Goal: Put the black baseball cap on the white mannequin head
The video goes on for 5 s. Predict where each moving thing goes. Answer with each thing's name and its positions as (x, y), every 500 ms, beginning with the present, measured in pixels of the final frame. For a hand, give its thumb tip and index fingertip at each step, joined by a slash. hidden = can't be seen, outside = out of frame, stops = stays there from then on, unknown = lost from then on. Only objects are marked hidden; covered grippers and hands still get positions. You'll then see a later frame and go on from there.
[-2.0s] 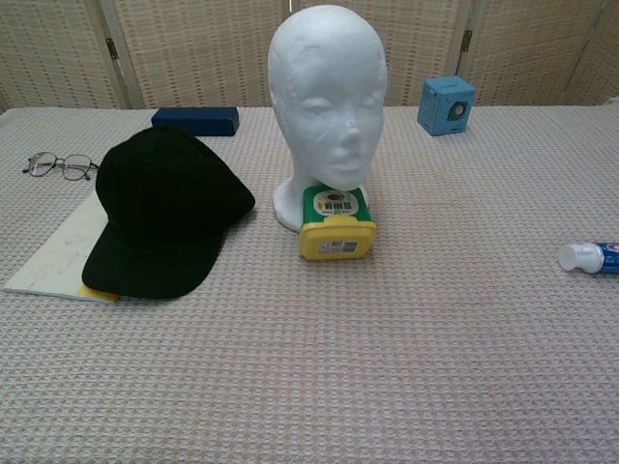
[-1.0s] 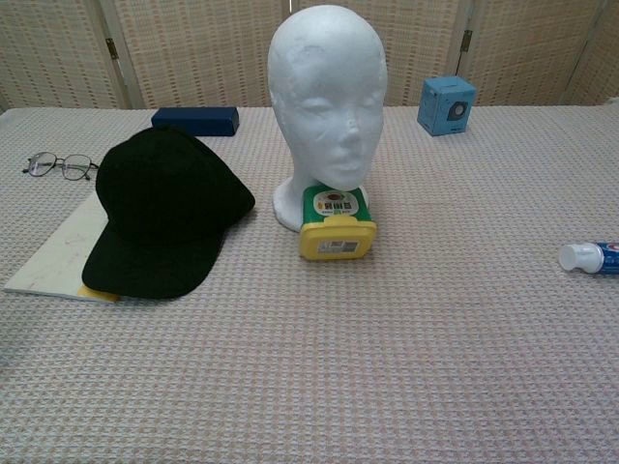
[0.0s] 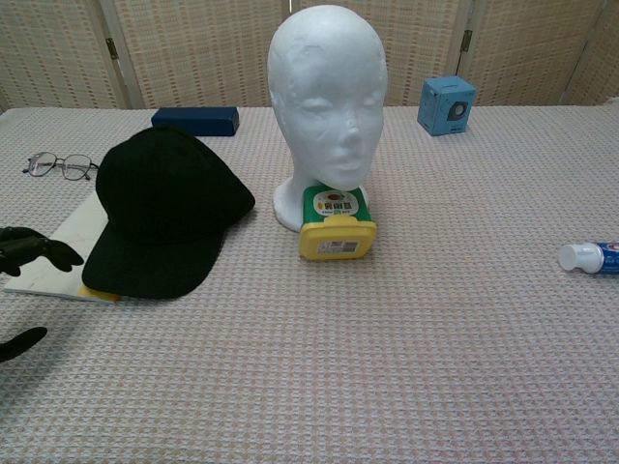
left robot hand: (45, 331)/(81, 262) (81, 323)/(112, 254) (112, 323)/(134, 254) (122, 315)/(141, 251) (127, 295)/(149, 252) (124, 295)/(148, 245) (125, 304)/(152, 228) (125, 304)/(153, 229) (125, 299)/(151, 230) (128, 293)/(150, 234) (127, 288)/(143, 246)

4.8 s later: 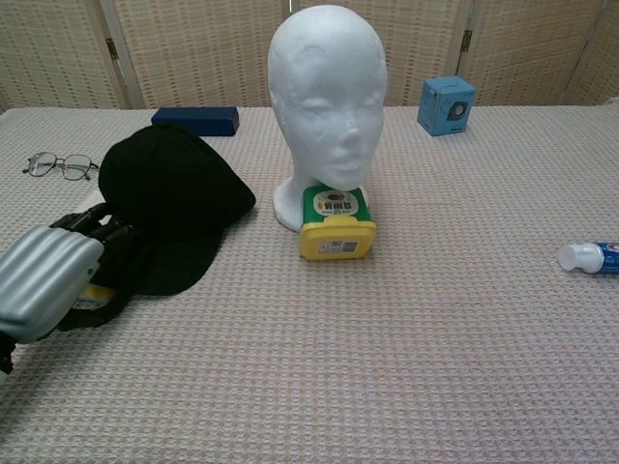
black baseball cap: (165, 207) (159, 211) (147, 176) (124, 149) (96, 99) (94, 34) (127, 3) (204, 0) (281, 0) (332, 4) (337, 26)
left robot hand: (130, 288)/(148, 240) (123, 288)/(134, 254) (105, 250)/(104, 233) (72, 198)/(58, 169) (42, 133)/(21, 101) (34, 52)/(15, 29) outside outside outside (295, 0)/(300, 0) (304, 39)/(317, 14)

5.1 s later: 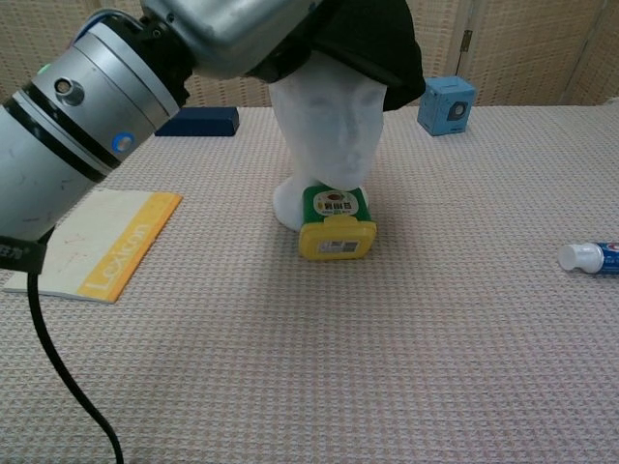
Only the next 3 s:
black baseball cap: (336, 31) (323, 42) (325, 49) stops
left robot hand: (306, 48)/(321, 17) (284, 64)/(309, 31) (253, 104)/(319, 12) (205, 127)/(263, 26) (104, 134)/(131, 28) outside outside

